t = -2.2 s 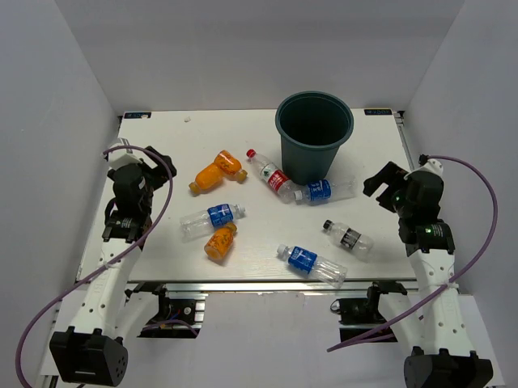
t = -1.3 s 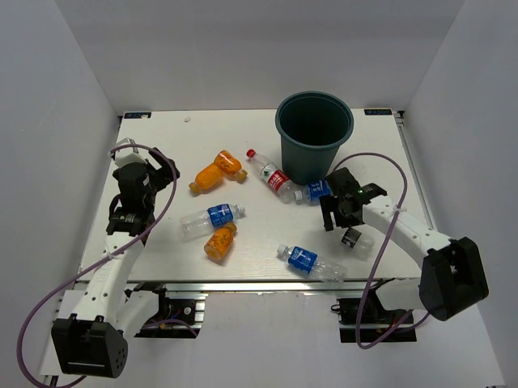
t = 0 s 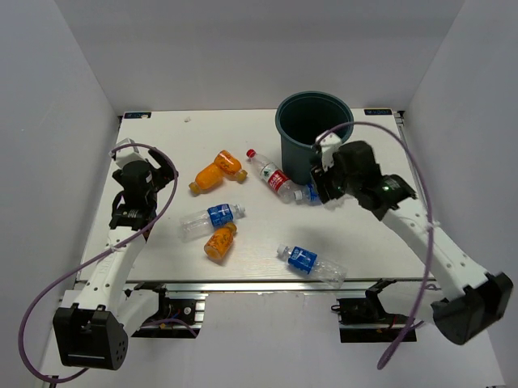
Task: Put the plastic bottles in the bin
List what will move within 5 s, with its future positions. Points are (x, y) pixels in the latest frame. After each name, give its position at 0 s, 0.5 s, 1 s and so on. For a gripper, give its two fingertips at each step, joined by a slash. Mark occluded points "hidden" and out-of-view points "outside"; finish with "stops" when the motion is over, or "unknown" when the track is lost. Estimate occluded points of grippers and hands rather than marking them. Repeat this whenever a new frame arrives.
clear bottle with black label: (333, 184) (322, 94) (317, 128) hidden hidden hidden hidden hidden hidden hidden hidden
orange bottle: (206, 179) (206, 179) (208, 179) (207, 182) (197, 160) (250, 115) (308, 92) (317, 131) (306, 143) stops
clear bottle with blue label: (312, 264) (312, 264) (312, 264) (312, 264) (312, 264) (312, 264) (312, 264) (312, 264) (312, 264) (310, 261) (303, 251)
robot's left gripper: (145, 176)/(169, 162) (172, 174)/(196, 170) (196, 173)/(215, 175) (204, 176)/(220, 180) (195, 171)/(211, 172) (234, 86)/(251, 89) (303, 78)/(320, 81) (286, 87)/(310, 91) (193, 160)/(219, 155) (184, 174)/(210, 167) (183, 176)/(208, 169)
robot's right gripper: (314, 189)/(330, 178) (306, 94)/(327, 87) (315, 110)/(342, 105) (330, 164)/(356, 163) (352, 168)/(380, 172) (369, 182)/(396, 190) (364, 185)/(392, 192) (323, 199)/(347, 195) (287, 249)/(305, 231) (293, 271)/(309, 253) (284, 256)/(296, 242)

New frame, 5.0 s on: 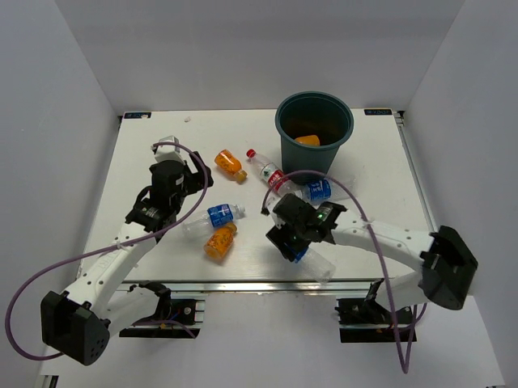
orange bottle: (220, 242) (220, 242) (220, 242) (220, 242) (226, 241) (235, 241) (264, 196) (304, 113) (321, 114) (321, 147) (321, 147)
clear bottle with blue label: (305, 255) (284, 129) (297, 105) (304, 108) (305, 128) (305, 133) stops
robot's left gripper: (183, 176)/(208, 169) (185, 178)/(210, 171) (185, 179)/(210, 172) (195, 204)/(218, 196) (209, 240)/(235, 238) (219, 246)/(238, 245) (255, 213)/(274, 218) (288, 89)/(309, 92) (307, 103)/(330, 111) (227, 116)/(253, 116) (182, 174)/(208, 166)
robot's right gripper: (284, 256)/(296, 242) (268, 125)/(289, 111) (301, 78)/(323, 70) (305, 95)/(333, 87) (316, 120)/(344, 112) (324, 152)/(351, 148) (351, 173)/(376, 181) (358, 181)/(384, 192) (356, 185)/(383, 191) (329, 199)/(344, 176) (327, 199)/(331, 175)

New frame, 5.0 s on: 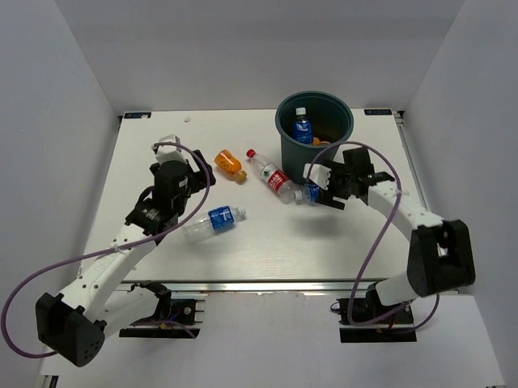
clear bottle with blue label: (326, 190) (326, 192) (323, 195) (318, 176) (310, 118) (308, 82) (317, 103) stops
clear bottle with blue label: (213, 222) (212, 220) (212, 218) (212, 220) (213, 221) (212, 220) (212, 220) (215, 223) (225, 186) (251, 83) (298, 99)
robot's left gripper: (183, 174)/(210, 166) (171, 180)/(198, 170) (170, 181)/(197, 172) (172, 182)/(199, 172) (184, 185)/(211, 180) (203, 188)/(228, 195) (212, 204)/(234, 213) (216, 215)/(235, 223) (233, 167)/(249, 173) (244, 57)/(261, 55) (293, 80)/(309, 76)
robot's right gripper: (327, 199)/(332, 175) (330, 200)/(333, 178) (328, 204)/(329, 187) (316, 205)/(315, 184) (298, 114)/(312, 96) (295, 93)/(317, 84) (314, 102)/(339, 93) (331, 116)/(358, 108) (353, 128)/(382, 128) (378, 168)/(404, 180) (389, 173)/(414, 187)

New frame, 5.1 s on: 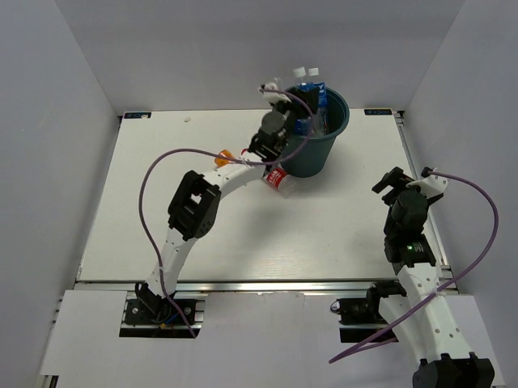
clear bottle with blue label: (306, 102) (300, 116) (298, 118) (296, 119) stops
clear bottle with red label: (270, 172) (270, 172) (270, 172) (270, 172) (270, 172) hidden hidden hidden (267, 146) (290, 104) (306, 110)
robot's left gripper: (298, 89)/(315, 86) (293, 97)/(316, 93) (288, 61)/(316, 57) (174, 126)/(200, 112) (161, 179)/(183, 162) (154, 182)/(175, 164) (152, 183)/(173, 165) (150, 183)/(170, 164) (150, 183)/(170, 164) (151, 183)/(171, 164) (154, 184)/(175, 166)
robot's right gripper: (388, 173)/(413, 188) (385, 174)/(411, 187) (347, 176)/(373, 172) (279, 204)/(296, 183) (258, 179)/(276, 162) (262, 178)/(277, 161) (265, 179)/(279, 164) (271, 181)/(279, 172) (256, 168)/(266, 157) (295, 97)/(308, 89) (303, 121)/(313, 111)

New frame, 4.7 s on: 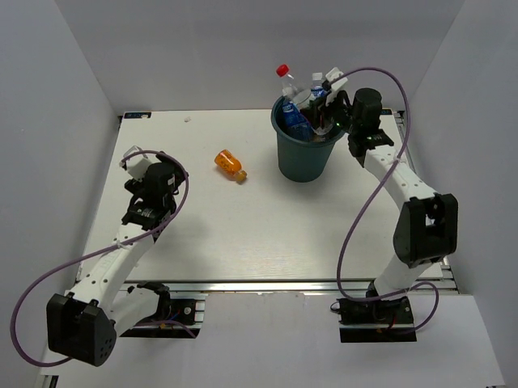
orange bottle: (231, 166) (231, 166) (231, 166) (231, 166) (236, 168) (238, 174) (270, 104) (296, 111) (299, 123) (301, 128) (314, 127)
clear bottle with red label: (305, 101) (308, 118) (308, 114) (308, 114) (308, 114) (308, 114) (308, 114) (320, 108) (333, 108) stops
robot's left gripper: (153, 184)/(174, 166) (154, 184)/(175, 166) (170, 180)/(192, 165) (199, 161)/(219, 149) (223, 165)/(242, 155) (231, 168)/(245, 162) (260, 90)/(276, 87) (286, 100)/(303, 97) (285, 102)/(309, 99) (286, 85)/(313, 82) (214, 82)/(241, 72)
robot's right gripper: (301, 109)/(311, 100) (296, 126)/(311, 110) (314, 93)/(336, 81) (337, 113)/(364, 109) (379, 130)/(410, 136) (380, 142)/(409, 150) (380, 156)/(407, 165) (383, 158)/(411, 168) (382, 159)/(410, 169) (373, 162)/(401, 169) (367, 167)/(394, 174)

